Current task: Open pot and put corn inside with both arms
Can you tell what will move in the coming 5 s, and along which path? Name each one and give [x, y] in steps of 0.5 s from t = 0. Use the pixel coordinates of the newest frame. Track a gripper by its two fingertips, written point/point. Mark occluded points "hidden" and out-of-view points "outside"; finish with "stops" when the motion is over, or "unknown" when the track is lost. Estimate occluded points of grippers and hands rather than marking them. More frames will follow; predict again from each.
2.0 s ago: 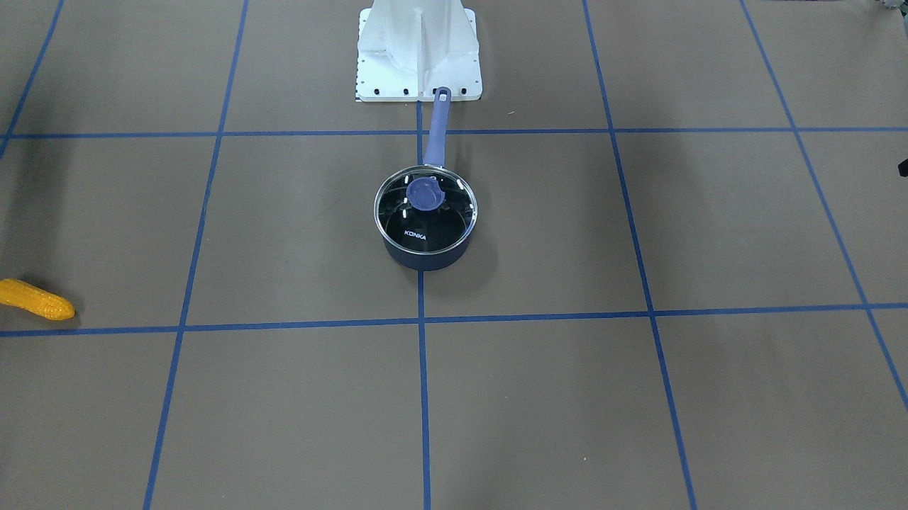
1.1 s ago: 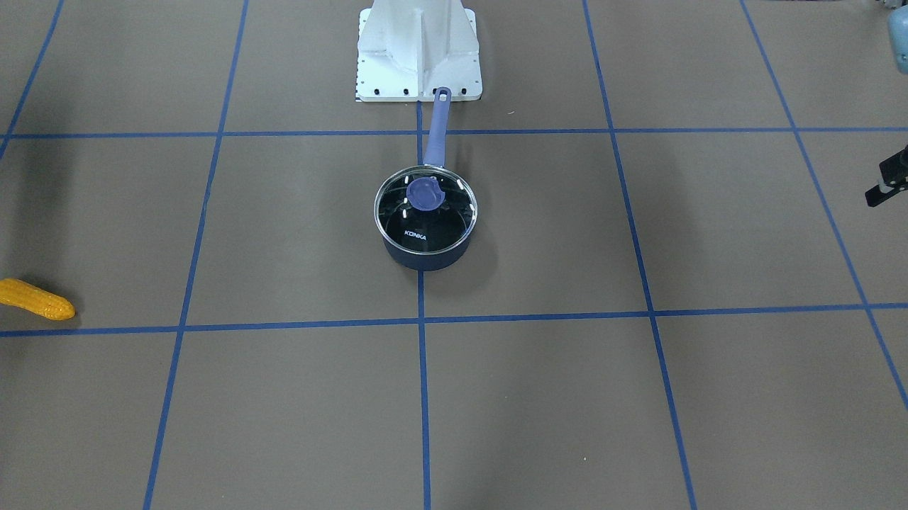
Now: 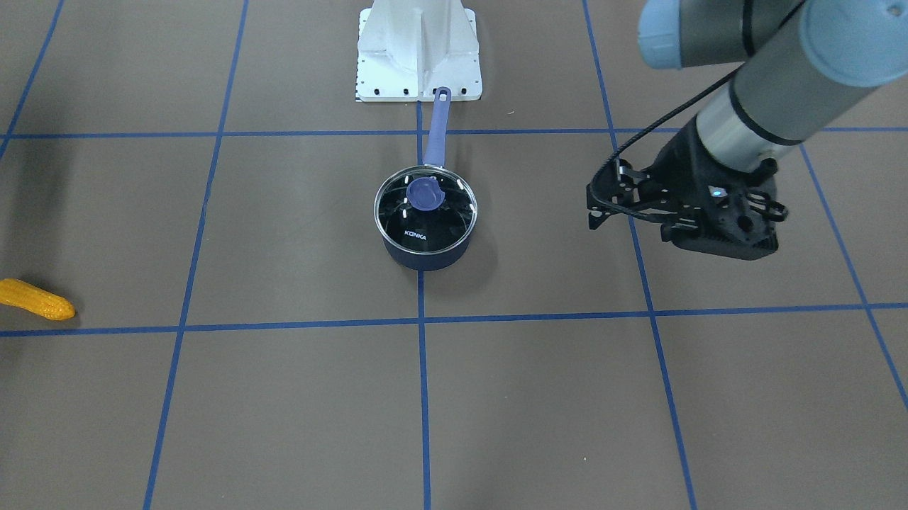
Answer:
robot's left gripper: [657, 236]/[591, 224] [560, 221]/[495, 209] [516, 213]/[454, 197] [488, 210]/[430, 192] [473, 201]/[418, 181] stops
robot's right gripper: outside outside outside outside outside [26, 267]/outside [59, 265]/[16, 304] [56, 267]/[15, 307] [59, 274]/[19, 313] [52, 279]/[13, 316] [46, 282]/[6, 319]

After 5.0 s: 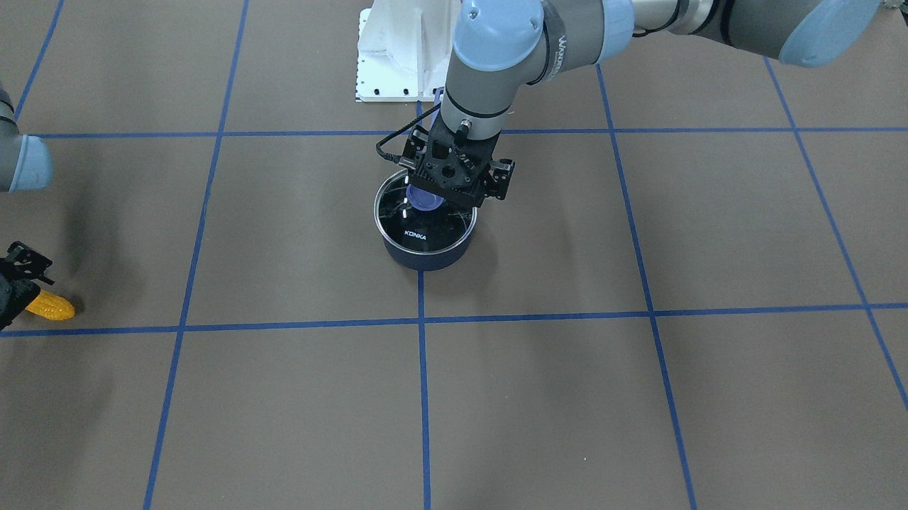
yellow corn cob: [34, 299] [35, 300] [33, 304] [31, 309] [42, 315] [86, 302] [134, 287] [171, 273] [203, 264] [214, 259] [227, 255]
robot's left gripper: [476, 204]/[423, 184] [476, 204]/[422, 183] [477, 205]/[423, 184] [478, 205]/[424, 185] [478, 205]/[424, 184] [475, 204]/[423, 183] [460, 203]/[408, 185] [447, 213]/[396, 195] [451, 215]/[402, 198] [446, 213]/[405, 198] [442, 209]/[406, 197]
robot's right gripper: [46, 283]/[6, 319] [43, 283]/[5, 317] [40, 287]/[9, 314] [34, 294]/[14, 311] [46, 303]/[27, 320] [88, 296]/[68, 312] [146, 274]/[124, 287] [184, 256]/[161, 267] [215, 248]/[192, 258] [225, 244]/[203, 254] [236, 240]/[215, 251]

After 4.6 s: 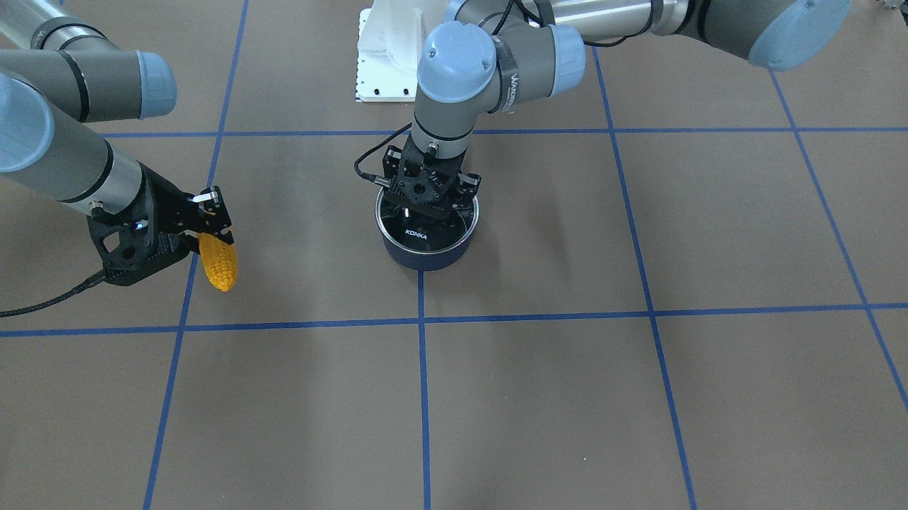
yellow corn cob: [217, 258] [230, 254] [244, 250] [275, 241] [322, 228] [373, 210] [401, 206] [410, 216] [418, 225] stops
glass lid with blue knob: [427, 208] [429, 207] [431, 206] [448, 214] [479, 229] [561, 252] [623, 260] [665, 257] [704, 254] [703, 259] [702, 263]
robot's left gripper: [444, 212]/[405, 198] [441, 208]/[406, 195] [447, 204]/[412, 192] [457, 209]/[421, 196] [501, 230]/[463, 216] [582, 254]/[544, 237] [668, 272]/[631, 252] [710, 267]/[674, 249] [727, 258]/[693, 241] [724, 268]/[692, 251] [722, 270]/[691, 253]
robot's right gripper: [228, 243]/[206, 253] [241, 239]/[219, 250] [263, 234]/[242, 244] [285, 227]/[264, 238] [336, 211]/[315, 221] [384, 192]/[364, 203] [418, 188]/[399, 199] [428, 185]/[406, 198] [442, 174]/[394, 199] stops

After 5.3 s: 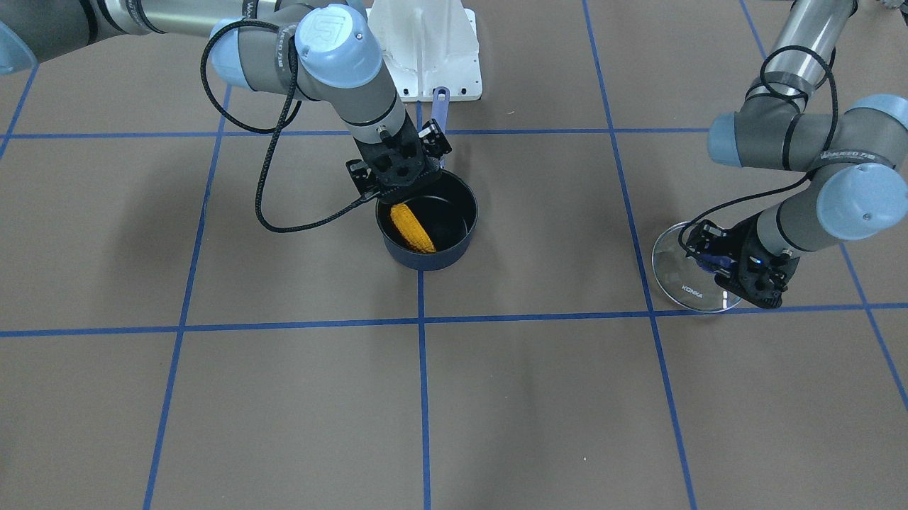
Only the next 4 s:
robot's left gripper: [722, 272]/[690, 255] [727, 275]/[686, 254] [777, 285]/[726, 262] outside/[865, 260] outside outside outside outside outside
robot's right gripper: [439, 176]/[390, 200] [439, 175]/[391, 198] [409, 188]/[357, 210] [324, 230]/[266, 245] [193, 262]/[126, 271] [72, 241]/outside outside outside outside

